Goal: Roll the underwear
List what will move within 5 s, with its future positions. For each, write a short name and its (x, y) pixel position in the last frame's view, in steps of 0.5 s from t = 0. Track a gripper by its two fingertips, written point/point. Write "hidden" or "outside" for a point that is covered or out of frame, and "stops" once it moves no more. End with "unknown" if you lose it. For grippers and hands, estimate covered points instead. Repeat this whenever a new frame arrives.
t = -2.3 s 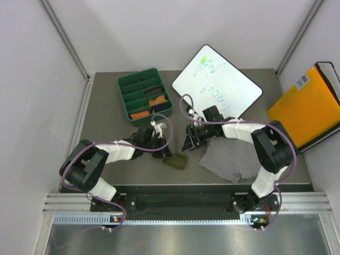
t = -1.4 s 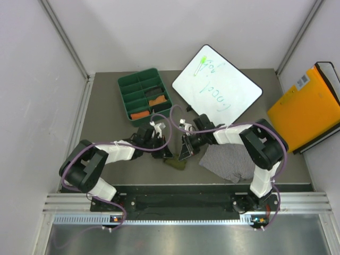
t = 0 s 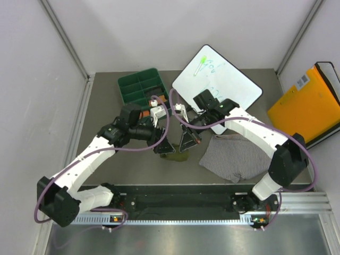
olive green rolled underwear: (175, 154) (174, 149) (173, 144) (156, 118) (142, 97) (135, 90) (135, 90) (134, 93) (133, 94) stops
green divided organizer tray: (145, 97) (145, 97) (145, 97) (142, 91) (140, 87) (141, 88) (141, 87) (141, 87) (141, 87) stops
robot's left gripper: (168, 142)/(175, 150) (175, 151)/(177, 153) (171, 142)/(171, 142) (148, 105)/(149, 105) (140, 95)/(140, 95) (132, 93)/(132, 93) (132, 91)/(133, 91) (132, 95)/(132, 95) (131, 97)/(133, 98) (126, 92)/(137, 94) (122, 72)/(135, 73)
robot's right gripper: (179, 150)/(179, 150) (180, 151)/(180, 151) (179, 144)/(180, 137) (184, 105)/(191, 100) (181, 102)/(188, 101) (180, 101)/(187, 101) (180, 101)/(188, 101) (180, 101)/(188, 101) (181, 102)/(189, 102) (183, 105)/(191, 105) (193, 122)/(203, 122)

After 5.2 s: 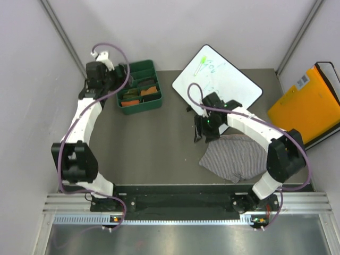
grey striped underwear: (235, 157) (235, 157) (235, 157) (226, 158) (185, 163) (183, 161) (181, 160) (179, 158) (176, 156) (168, 152) (164, 152)
robot's left gripper: (115, 82)/(131, 79) (111, 117)/(127, 112) (111, 120)/(128, 115) (113, 120)/(130, 115) (115, 130)/(130, 125) (134, 143)/(145, 139) (144, 143)/(154, 141) (148, 140)/(154, 139) (145, 136)/(145, 136) (133, 137)/(133, 137) (129, 141)/(129, 141)
robot's right gripper: (195, 142)/(205, 142) (198, 151)/(208, 151) (202, 150)/(209, 150) (201, 152)/(201, 152) (148, 166)/(148, 166) (167, 153)/(175, 151) (193, 151)/(203, 151) (200, 150)/(209, 151) (205, 149)/(215, 151) (199, 141)/(200, 141) (188, 123)/(193, 123)

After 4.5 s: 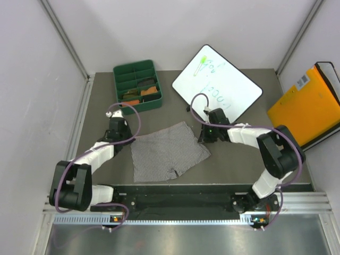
grey striped underwear: (167, 152) (164, 152) (162, 151) (165, 146) (167, 143) (166, 143) (164, 144) (163, 145) (171, 142) (173, 139) (173, 139)
robot's left gripper: (132, 137)/(132, 137) (129, 141)/(129, 141) (128, 143)/(128, 143) (131, 141)/(131, 141) (131, 140)/(131, 140) (129, 139)/(129, 139) (124, 135)/(124, 135) (130, 126)/(130, 126) (150, 115)/(150, 115) (161, 110)/(161, 110) (159, 116)/(169, 112)
robot's right gripper: (199, 141)/(199, 141) (187, 122)/(194, 121) (149, 160)/(155, 156) (145, 183)/(150, 178) (140, 182)/(145, 177) (144, 179)/(144, 178) (142, 185)/(142, 185) (164, 152)/(164, 152) (184, 143)/(184, 143) (193, 141)/(193, 141) (194, 142)/(197, 141)

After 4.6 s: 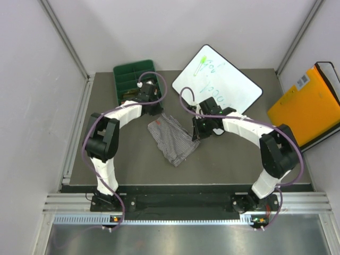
grey striped underwear: (173, 139) (173, 139) (173, 139) (173, 139) (174, 141) (175, 140) (174, 141) (173, 143) (171, 144) stops
robot's left gripper: (162, 111)/(162, 111) (158, 116)/(171, 111) (154, 120)/(168, 118) (154, 123)/(165, 122) (151, 150)/(162, 147) (146, 130)/(162, 128) (156, 123)/(170, 126) (154, 131)/(168, 134) (155, 155)/(167, 156) (149, 157)/(158, 156) (152, 159)/(155, 159)
robot's right gripper: (193, 140)/(193, 140) (193, 141)/(200, 140) (194, 146)/(204, 146) (195, 144)/(198, 145) (187, 128)/(190, 127) (183, 118)/(195, 116) (194, 149)/(205, 152) (189, 147)/(199, 151) (176, 126)/(186, 128) (186, 133)/(197, 134) (181, 159)/(192, 160)

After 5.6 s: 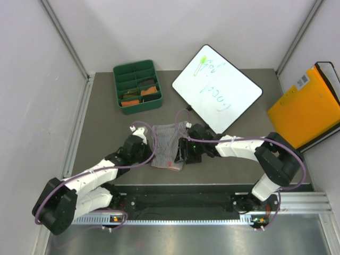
robot's left gripper: (154, 156)/(154, 156) (151, 155)/(157, 155) (148, 159)/(158, 158) (149, 161)/(156, 160) (151, 162)/(155, 161) (150, 164)/(153, 163) (152, 163)/(152, 163) (152, 162)/(152, 162) (149, 161)/(156, 159) (153, 160)/(153, 160) (154, 159)/(154, 159)
robot's right gripper: (175, 162)/(185, 163) (179, 166)/(179, 166) (176, 166)/(180, 166) (165, 143)/(175, 141) (154, 134)/(162, 131) (153, 129)/(157, 127) (158, 128)/(158, 128) (161, 120)/(161, 120) (161, 120)/(161, 120) (162, 120)/(162, 120) (164, 119)/(164, 119)

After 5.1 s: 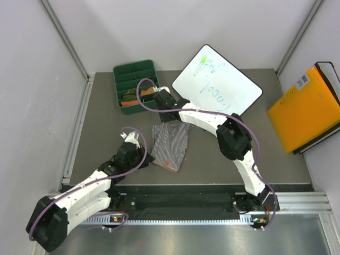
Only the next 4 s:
robot's left gripper: (153, 158)/(153, 158) (149, 159)/(152, 158) (146, 154)/(154, 153) (155, 158)/(155, 158) (155, 165)/(155, 165) (154, 167)/(154, 167) stops
robot's right gripper: (165, 119)/(165, 119) (165, 118)/(165, 118) (165, 119)/(165, 119) (165, 119)/(165, 119) (159, 119)/(159, 119) (149, 127)/(159, 123) (178, 156)/(190, 155) (176, 165)/(187, 167) (176, 170)/(180, 171)

